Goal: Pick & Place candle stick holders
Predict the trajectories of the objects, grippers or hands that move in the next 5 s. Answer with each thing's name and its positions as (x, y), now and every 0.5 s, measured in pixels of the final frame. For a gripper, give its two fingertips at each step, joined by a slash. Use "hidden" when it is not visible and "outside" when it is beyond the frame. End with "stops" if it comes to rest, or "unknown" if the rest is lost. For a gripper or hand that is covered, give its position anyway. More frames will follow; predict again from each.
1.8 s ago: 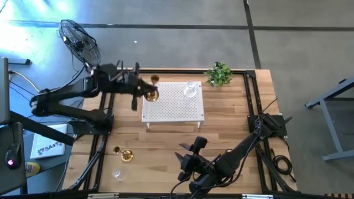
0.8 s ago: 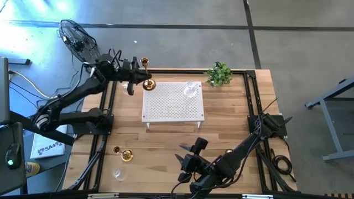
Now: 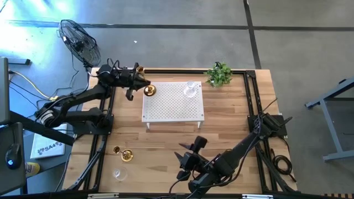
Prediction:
robot's left gripper: (151, 82)/(151, 83) (153, 82)/(153, 82) (154, 83)/(154, 83) (155, 83)/(155, 83) (155, 83)/(155, 84) (155, 82)/(155, 84) (155, 80)/(154, 86) (152, 80)/(151, 86) (146, 74)/(146, 80) (140, 72)/(140, 77) (131, 73)/(132, 78)

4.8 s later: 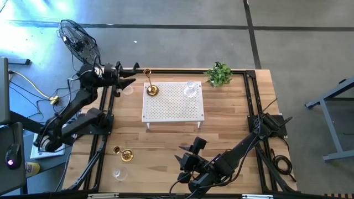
robot's left gripper: (136, 73)/(135, 79) (114, 70)/(118, 74) (111, 68)/(116, 72) (114, 76)/(118, 81) (120, 80)/(124, 84) (123, 82)/(127, 86) (122, 82)/(126, 87) (120, 82)/(124, 86) (122, 84)/(125, 87) (124, 85)/(128, 88) (125, 87)/(129, 90)

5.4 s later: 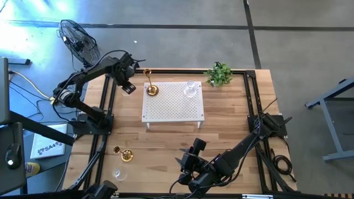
clear glass candlestick holder: (125, 88) (124, 89) (122, 89) (121, 89) (118, 86) (115, 82) (112, 79) (111, 75) (112, 72) (117, 75) (122, 75)
robot's left gripper: (125, 86)/(128, 89) (125, 87)/(126, 88) (123, 87)/(124, 87) (120, 87)/(121, 87) (117, 84)/(117, 85) (111, 82)/(112, 83) (105, 79)/(106, 79) (109, 78)/(110, 79) (105, 72)/(106, 73) (109, 79)/(109, 80) (105, 78)/(105, 79)

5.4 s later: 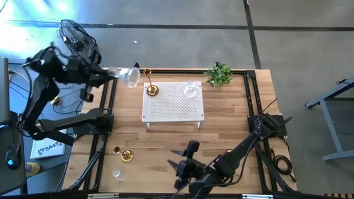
clear glass candlestick holder: (126, 76) (143, 82) (157, 98) (161, 112) (160, 116) (158, 117) (157, 118) (159, 121) (160, 121) stops
robot's left gripper: (115, 74)/(115, 75) (132, 81)/(132, 82) (148, 96)/(148, 96) (154, 110)/(154, 111) (154, 111)/(153, 112) (152, 113)/(151, 113) (150, 113)/(150, 114) (153, 115)/(153, 116) (155, 116)/(154, 117) stops
robot's right gripper: (168, 160)/(171, 151) (170, 164)/(174, 155) (184, 151)/(191, 143) (187, 141)/(195, 133) (187, 141)/(191, 128) (176, 125)/(176, 115) (160, 120)/(161, 112) (156, 124)/(158, 116) (157, 120)/(159, 113) (156, 118)/(158, 111) (155, 120)/(157, 114)

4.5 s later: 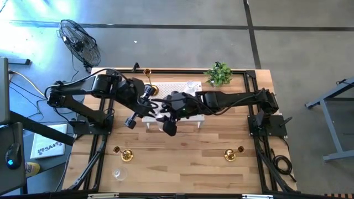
clear glass candlestick holder: (161, 120) (162, 119) (163, 119) (168, 116) (177, 115) (191, 115) (214, 116) (226, 114) (224, 115) (217, 113) (210, 107)
robot's left gripper: (156, 116)/(155, 117) (156, 117)/(156, 118) (157, 116)/(156, 117) (158, 111)/(156, 115) (151, 102)/(149, 107) (139, 114)/(137, 119) (137, 115)/(135, 119) (133, 118)/(131, 122) (133, 120)/(131, 124) (134, 125)/(131, 129) (137, 123)/(134, 127)
robot's right gripper: (156, 118)/(158, 111) (155, 120)/(157, 114) (157, 120)/(158, 116) (159, 120)/(160, 115) (168, 114)/(170, 110) (183, 115)/(185, 110) (208, 112)/(211, 107) (224, 112)/(227, 107) (221, 114)/(223, 109) (212, 114)/(212, 109) (206, 108)/(206, 103)

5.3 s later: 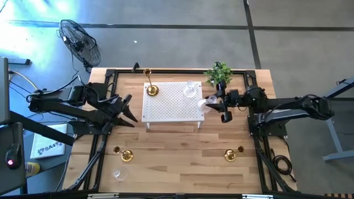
clear glass candlestick holder: (207, 104) (200, 103) (192, 101) (193, 102) (192, 102) (192, 101) (191, 100) stops
robot's right gripper: (205, 104)/(204, 99) (193, 100)/(192, 96) (188, 102)/(186, 97) (189, 104)/(188, 100) (186, 103)/(186, 98) (185, 101)/(185, 96) (186, 98)/(186, 94) stops

